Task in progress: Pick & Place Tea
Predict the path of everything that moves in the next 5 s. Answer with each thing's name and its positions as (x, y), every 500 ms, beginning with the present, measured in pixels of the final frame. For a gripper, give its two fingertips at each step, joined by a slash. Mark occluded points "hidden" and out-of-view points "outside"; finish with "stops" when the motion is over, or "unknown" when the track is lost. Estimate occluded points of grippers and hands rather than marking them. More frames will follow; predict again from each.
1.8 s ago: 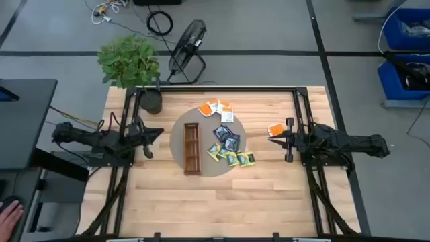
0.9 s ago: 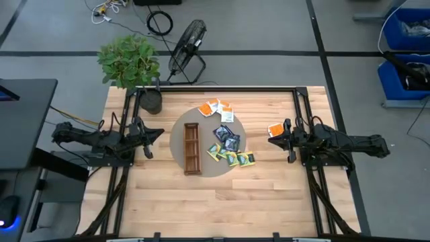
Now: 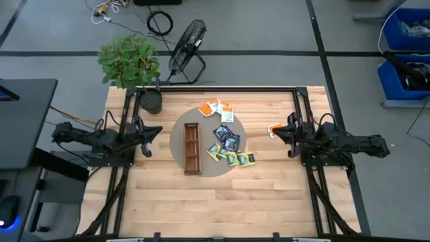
orange and white tea bag: (277, 130) (277, 130) (277, 130) hidden hidden hidden hidden hidden hidden hidden (239, 141)
robot's left gripper: (163, 127)/(163, 128) (160, 122)/(160, 122) (171, 119)/(173, 123) (172, 116)/(177, 125) (172, 117)/(176, 125) (172, 118)/(176, 126) (172, 118)/(176, 126) (172, 118)/(176, 126) (172, 118)/(176, 126) (174, 122)/(178, 130) (179, 127)/(181, 136)
robot's right gripper: (272, 131)/(272, 128) (277, 119)/(279, 114) (271, 122)/(274, 116) (268, 127)/(277, 118) (271, 131)/(281, 123) (268, 137)/(277, 128) (269, 141)/(277, 132) (269, 142)/(275, 136) (271, 138)/(271, 138) (262, 137)/(262, 137) (243, 144)/(243, 144)

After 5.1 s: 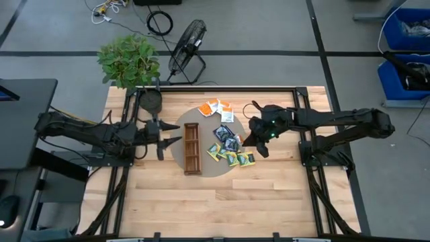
orange and white tea bag: (239, 141) (237, 144) (236, 155) (235, 155) (234, 154) (234, 153) (233, 152) (233, 150) (231, 150) stops
robot's left gripper: (182, 128)/(183, 138) (197, 137)/(197, 148) (218, 141)/(217, 152) (229, 142)/(228, 152) (230, 145)/(228, 156) (230, 141)/(228, 152) (230, 143)/(227, 154) (230, 138)/(228, 149) (233, 140)/(231, 151) (232, 146)/(230, 152) (231, 150)/(231, 151)
robot's right gripper: (241, 146)/(241, 146) (239, 151)/(239, 151) (238, 159)/(238, 159) (237, 159)/(237, 159) (236, 158)/(236, 158) (236, 157)/(236, 157) (235, 156)/(235, 156) (234, 155)/(234, 155) stops

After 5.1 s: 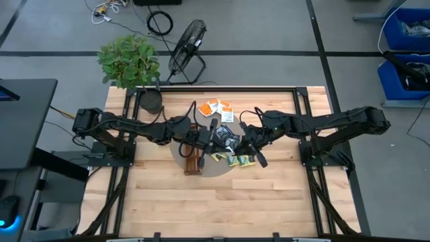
orange and white tea bag: (229, 150) (223, 140) (204, 125) (183, 123) (184, 125) (184, 128) (184, 132) (181, 129) (183, 131) (193, 130) (200, 127)
robot's left gripper: (231, 150)/(231, 151) (225, 140)/(225, 141) (206, 124)/(206, 124) (182, 119)/(182, 119) (182, 120)/(182, 120) (189, 130)/(189, 131) (183, 130)/(183, 130) (182, 124)/(182, 125) (183, 128)/(183, 128) (186, 127)/(186, 127) (204, 128)/(204, 128)
robot's right gripper: (233, 157)/(232, 156) (249, 164)/(246, 158) (246, 150)/(245, 145) (242, 148)/(241, 143) (239, 147)/(238, 143) (236, 148)/(236, 143) (221, 142)/(220, 137) (217, 133)/(216, 128) (213, 129)/(211, 121) (213, 137)/(209, 124) (231, 144)/(226, 134)

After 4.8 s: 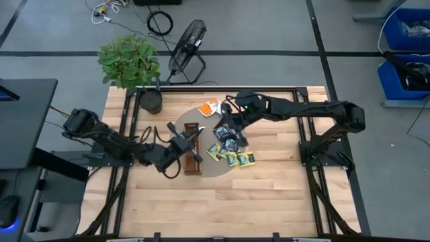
orange and white tea bag: (200, 129) (199, 124) (200, 122) (201, 119) (201, 119) (202, 118) (204, 117) (206, 118) (208, 120) stops
robot's left gripper: (203, 127)/(203, 127) (197, 123)/(197, 123) (198, 122)/(198, 122) (199, 119)/(199, 119) (199, 118)/(199, 118) (200, 116)/(200, 117) (196, 114)/(199, 118) (180, 114)/(187, 119) (184, 102)/(191, 108) (212, 79)/(215, 85) (212, 102)/(213, 108)
robot's right gripper: (221, 142)/(216, 131) (224, 134)/(220, 123) (211, 130)/(207, 118) (209, 128)/(205, 116) (208, 125)/(206, 119) (207, 124)/(207, 124) (208, 120)/(208, 120) (214, 122)/(214, 122) stops

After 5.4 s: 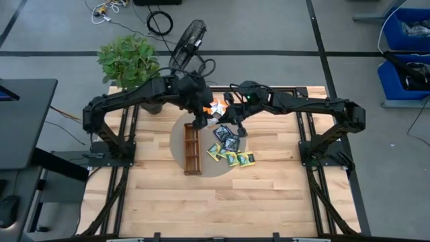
robot's left gripper: (212, 108)/(213, 118) (207, 107)/(209, 118) (208, 114)/(209, 125) (207, 116)/(208, 125) (208, 119)/(208, 120) (206, 122)/(206, 122) (195, 132)/(195, 132) (190, 146)/(190, 146) (192, 156)/(192, 156) (194, 150)/(194, 150) (192, 157)/(192, 157)
robot's right gripper: (217, 123)/(217, 123) (217, 123)/(217, 123) (216, 123)/(216, 123) (216, 123)/(216, 123) (216, 123)/(216, 123) (220, 128)/(218, 123) (229, 134)/(226, 125) (231, 142)/(227, 132) (233, 147)/(229, 138) (234, 152)/(230, 142) (235, 162)/(232, 151)

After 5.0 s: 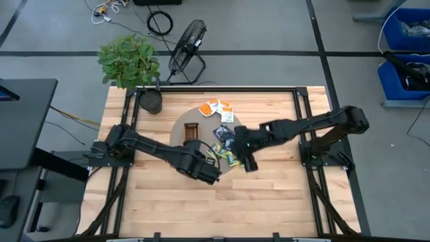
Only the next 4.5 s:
robot's left gripper: (192, 157)/(192, 157) (194, 161)/(194, 161) (194, 158)/(194, 158) (194, 161)/(194, 161) (192, 164)/(192, 164) (194, 161)/(194, 161) (195, 163)/(195, 163) (199, 164)/(199, 164) (197, 161)/(202, 163) (195, 154)/(203, 156)
robot's right gripper: (235, 162)/(232, 151) (238, 178)/(235, 167) (239, 181)/(236, 170) (238, 181)/(235, 170) (237, 182)/(233, 170) (237, 182)/(233, 170) (237, 182)/(233, 170) (237, 182)/(233, 170) (237, 182)/(234, 170) (239, 173)/(236, 162)

